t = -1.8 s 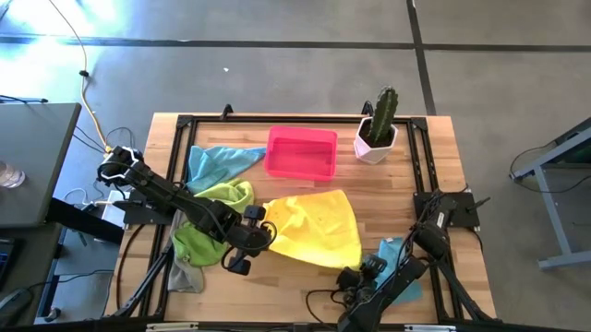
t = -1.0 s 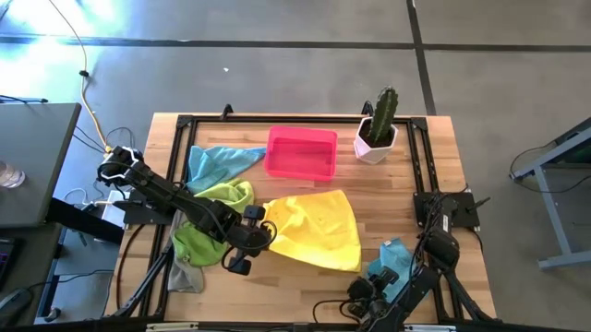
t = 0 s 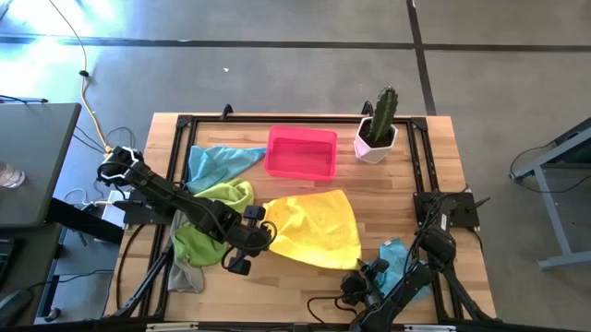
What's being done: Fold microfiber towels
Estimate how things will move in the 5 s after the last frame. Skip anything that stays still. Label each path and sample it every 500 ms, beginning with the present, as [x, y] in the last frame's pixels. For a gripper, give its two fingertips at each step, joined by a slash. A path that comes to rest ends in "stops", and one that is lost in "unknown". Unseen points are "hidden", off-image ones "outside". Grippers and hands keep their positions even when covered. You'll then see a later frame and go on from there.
yellow microfiber towel: [315, 229] [315, 228] [314, 227] [312, 231] [307, 236] [304, 236] [303, 233] [303, 231] [302, 231] stops
robot's left gripper: [262, 246]/[262, 246] [261, 247]/[261, 247] [260, 251]/[260, 251] [255, 257]/[255, 257] [252, 261]/[252, 261] [255, 237]/[255, 237] [259, 223]/[259, 223] [254, 219]/[254, 219] [247, 222]/[247, 222] [249, 218]/[249, 218] [253, 209]/[253, 209]
robot's right gripper: [353, 263]/[358, 258] [354, 261]/[359, 256] [362, 261]/[363, 260] [355, 271]/[355, 271] [350, 274]/[350, 274] [350, 245]/[350, 245] [341, 232]/[341, 232] [337, 225]/[337, 225] [335, 228]/[335, 228] [337, 226]/[337, 226] [340, 211]/[340, 211]

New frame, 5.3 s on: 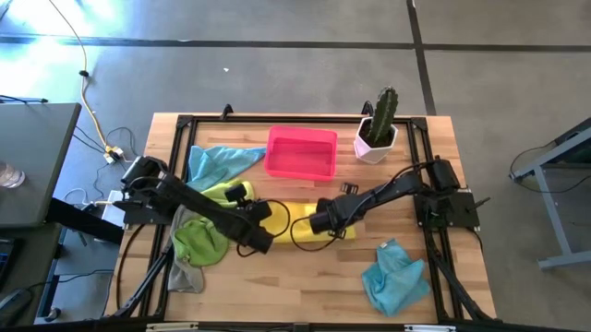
robot's left gripper: [253, 205]/[253, 205] [250, 208]/[251, 210] [252, 203]/[253, 208] [256, 209]/[256, 213] [270, 231]/[269, 235] [260, 230]/[259, 234] [259, 230]/[259, 234] [258, 230]/[258, 234] [256, 233]/[257, 237] stops
robot's right gripper: [341, 207]/[341, 206] [341, 210]/[344, 201] [346, 221]/[351, 212] [350, 233]/[356, 225] [354, 241]/[362, 234] [353, 240]/[362, 233] [345, 234]/[354, 228] [334, 236]/[342, 230] [326, 241]/[334, 236] [311, 250]/[318, 243] [320, 237]/[327, 229]

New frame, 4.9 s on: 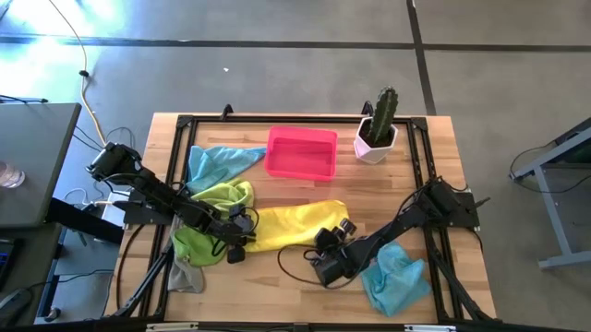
yellow microfiber towel: [296, 226] [296, 226] [297, 226] [300, 226] [303, 225] stops
robot's left gripper: [255, 236]/[255, 241] [254, 235]/[254, 239] [255, 237]/[256, 241] [256, 232]/[256, 236] [261, 235]/[261, 239] [275, 235]/[275, 239] [272, 239]/[272, 243] stops
robot's right gripper: [319, 240]/[325, 232] [333, 224]/[339, 216] [333, 223]/[339, 216] [335, 226]/[340, 223] [337, 232]/[343, 230] [340, 237]/[347, 235] [343, 230]/[350, 229] [340, 234]/[347, 233] [336, 235]/[343, 234] [335, 232]/[342, 230] [334, 232]/[339, 231]

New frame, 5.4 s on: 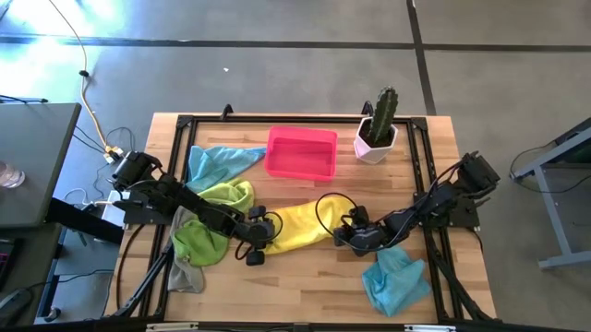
yellow microfiber towel: [307, 224] [309, 224] [310, 224] [310, 224] [310, 224] [316, 225] [324, 224] [329, 222] [316, 224] [308, 225] [306, 227]
robot's left gripper: [270, 239]/[270, 243] [270, 239]/[270, 243] [270, 239]/[270, 243] [270, 239]/[270, 243] [270, 238]/[270, 243] [275, 240]/[275, 245] [273, 236]/[273, 240] [268, 235]/[268, 239] [256, 239]/[256, 244] [246, 247]/[244, 252] [238, 255]/[236, 260]
robot's right gripper: [336, 231]/[338, 230] [337, 235]/[341, 233] [355, 231]/[362, 229] [360, 229]/[367, 227] [357, 228]/[361, 227] [368, 227]/[368, 227] [388, 224]/[388, 224] [374, 219]/[374, 219] [328, 225]/[328, 225] [295, 230]/[295, 230] [284, 242]/[285, 240]

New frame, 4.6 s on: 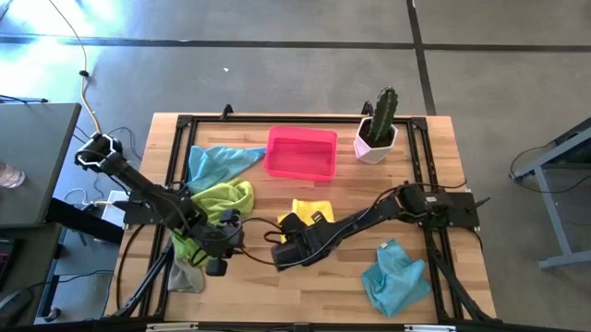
robot's left gripper: [244, 249]/[243, 254] [237, 256]/[236, 261] stops
robot's right gripper: [292, 231]/[292, 231] [282, 245]/[286, 241] [284, 255]/[288, 244] [283, 249]/[286, 238] [283, 245]/[286, 237] [288, 241]/[288, 241] [296, 248]/[296, 248] [295, 256]/[295, 254] [298, 258]/[300, 248] [299, 259]/[300, 249] [301, 258]/[301, 254]

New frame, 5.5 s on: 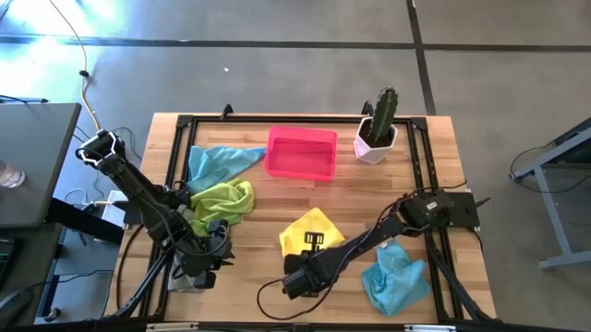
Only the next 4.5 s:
yellow microfiber towel: [311, 236] [311, 242] [310, 245] [311, 246] [311, 246] [311, 246] [312, 245] [302, 211] [303, 172] [310, 123]
robot's right gripper: [305, 260]/[305, 260] [313, 279]/[313, 273] [313, 281]/[311, 270] [317, 282]/[314, 271] [314, 280]/[311, 269] [313, 277]/[312, 271] [309, 270]/[309, 270] [296, 218]/[296, 218] [311, 167]/[311, 167] [323, 121]/[323, 121]

